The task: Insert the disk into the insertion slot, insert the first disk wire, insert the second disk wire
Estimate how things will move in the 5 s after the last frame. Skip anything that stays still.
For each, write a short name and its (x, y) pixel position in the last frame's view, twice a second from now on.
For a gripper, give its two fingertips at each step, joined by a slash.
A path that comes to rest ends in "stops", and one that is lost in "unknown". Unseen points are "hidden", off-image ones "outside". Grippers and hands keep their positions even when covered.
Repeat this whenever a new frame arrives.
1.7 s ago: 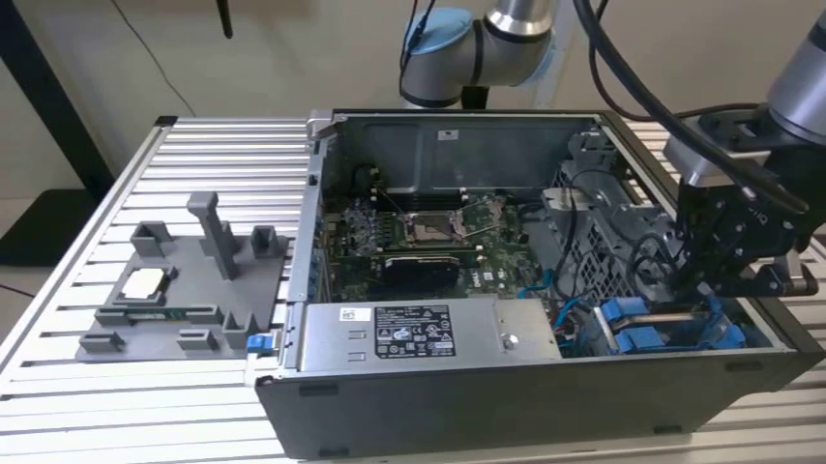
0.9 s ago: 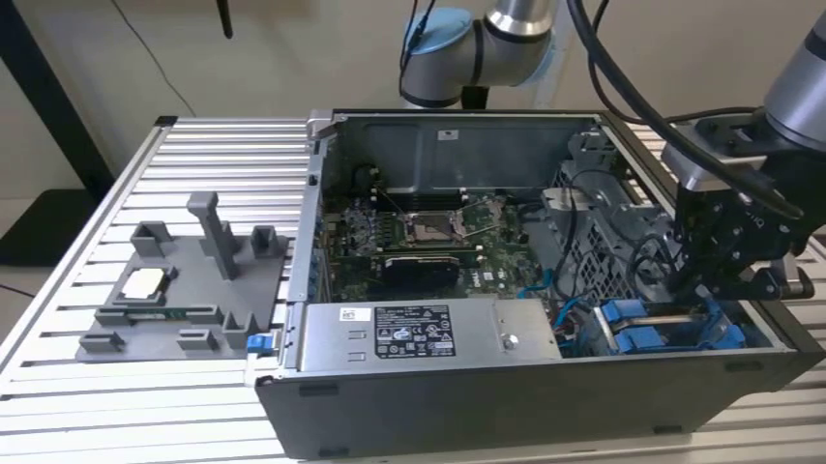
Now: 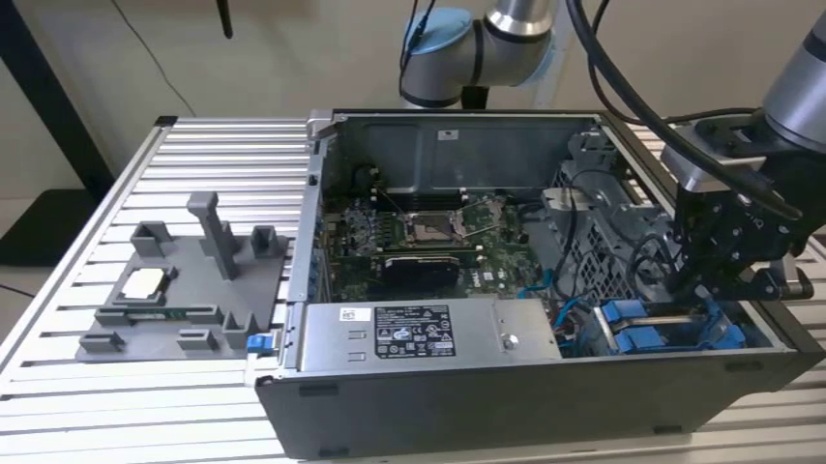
black cable connector: (674, 300) (674, 300) (673, 300) (672, 300) (671, 301) (672, 298) (674, 293) (682, 285) (689, 276) (697, 268) (705, 259)
gripper: (681, 293)/(687, 301) (681, 293)/(687, 301) (681, 293)/(687, 301) (680, 294)/(686, 302) (679, 296)/(684, 304) (676, 300)/(681, 309) (683, 285)/(693, 300) (694, 269)/(706, 285) (705, 255)/(717, 270) stops

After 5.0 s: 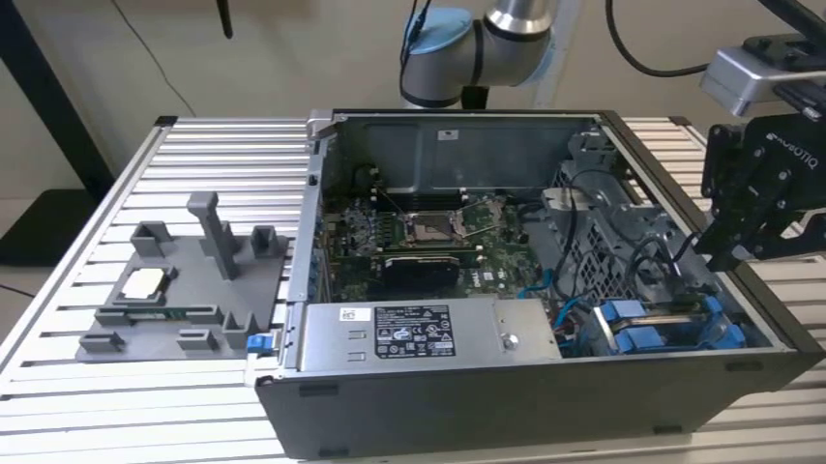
black cable connector: (705, 259) (705, 259) (705, 259) (705, 259) (706, 258) (705, 255) (708, 251) (708, 248) (706, 245) (702, 240) (700, 238)
gripper: (708, 251)/(720, 267) (708, 251)/(720, 267) (708, 252)/(720, 267) (708, 252)/(720, 267) (708, 252)/(721, 267) (709, 243)/(721, 259) (716, 238)/(727, 253) (722, 240)/(733, 256) (714, 230)/(724, 246) (708, 223)/(717, 239) (707, 222)/(715, 238)

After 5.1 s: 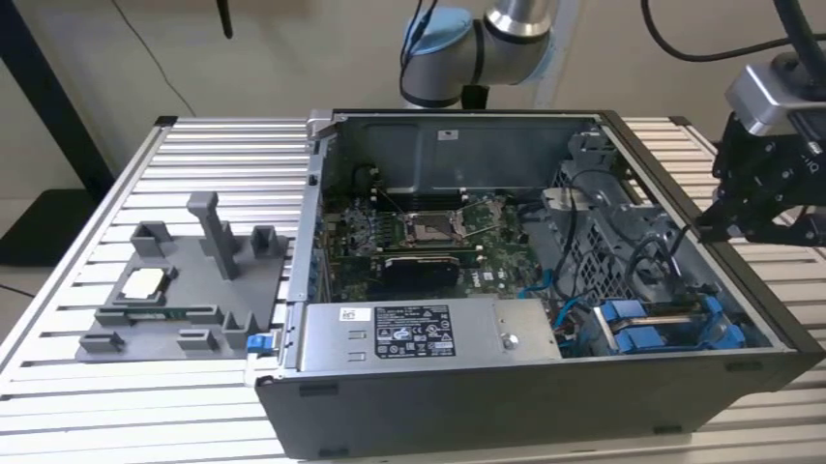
black cable connector: (700, 237) (700, 236) (700, 236) (700, 236) (699, 236) (697, 234) (695, 231) (692, 227) (690, 223) (687, 220) (681, 220)
gripper: (707, 223)/(715, 238) (709, 230)/(713, 237) (710, 230)/(712, 236) (710, 230)/(713, 236) (709, 230)/(712, 236) (707, 229)/(709, 235) (704, 226)/(706, 232) (702, 222)/(705, 228) (701, 217)/(703, 223) (699, 212)/(701, 218) (693, 212)/(695, 217)

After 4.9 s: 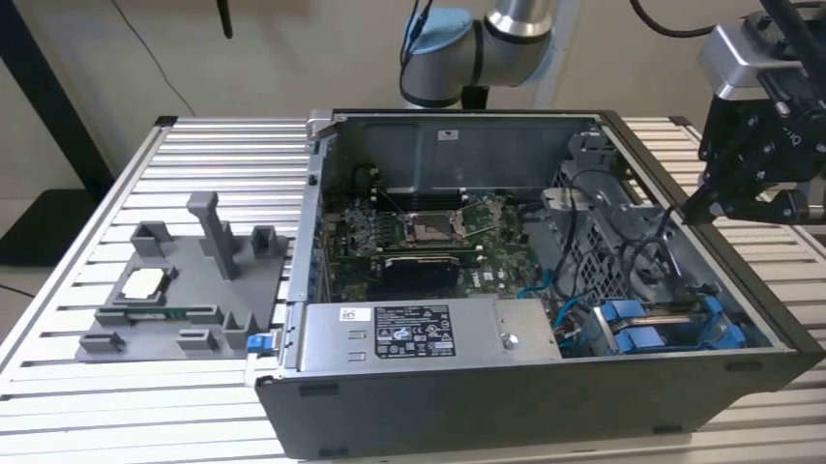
black cable connector: (683, 219) (676, 223) (671, 230) (667, 238) (665, 245) (662, 251) (660, 256) (659, 258) stops
gripper: (694, 211)/(697, 217) (686, 214)/(689, 219) (680, 221)/(683, 226) (677, 231)/(680, 237) (674, 240)/(677, 246) (672, 243)/(675, 249) (671, 244)/(675, 250) (669, 248)/(673, 253) (668, 252)/(671, 258) stops

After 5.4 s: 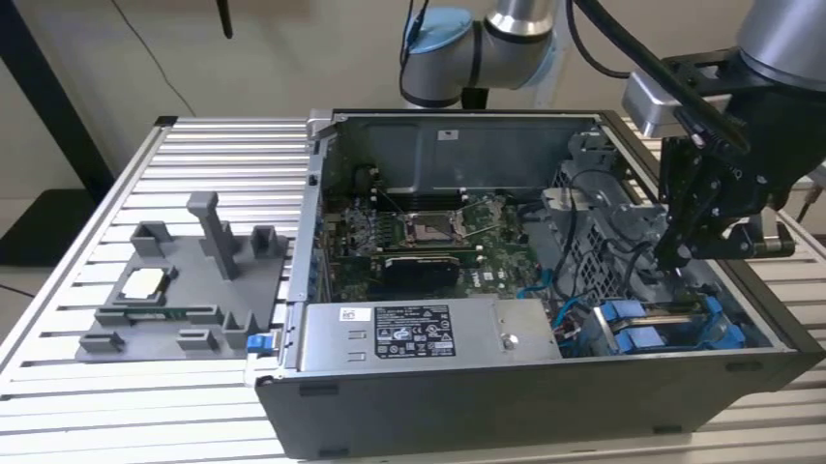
black cable connector: (658, 264) (659, 267) (659, 272) (661, 280) (662, 287) (661, 291) stops
gripper: (668, 256)/(671, 262) (668, 260)/(671, 266) (668, 264)/(671, 270) (669, 273)/(672, 279) (669, 282)/(672, 287) (668, 286)/(671, 292) (670, 289)/(673, 295) stops

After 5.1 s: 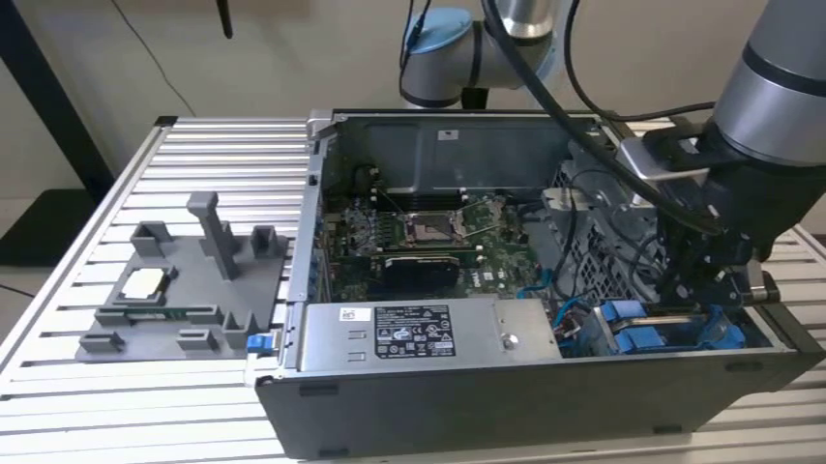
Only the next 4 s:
gripper: (670, 294)/(673, 299) (669, 294)/(672, 299) (668, 293)/(671, 299) (666, 297)/(669, 302) (665, 295)/(670, 303) (671, 282)/(679, 295) (677, 275)/(685, 288) (681, 269)/(689, 282) (682, 267)/(690, 280)

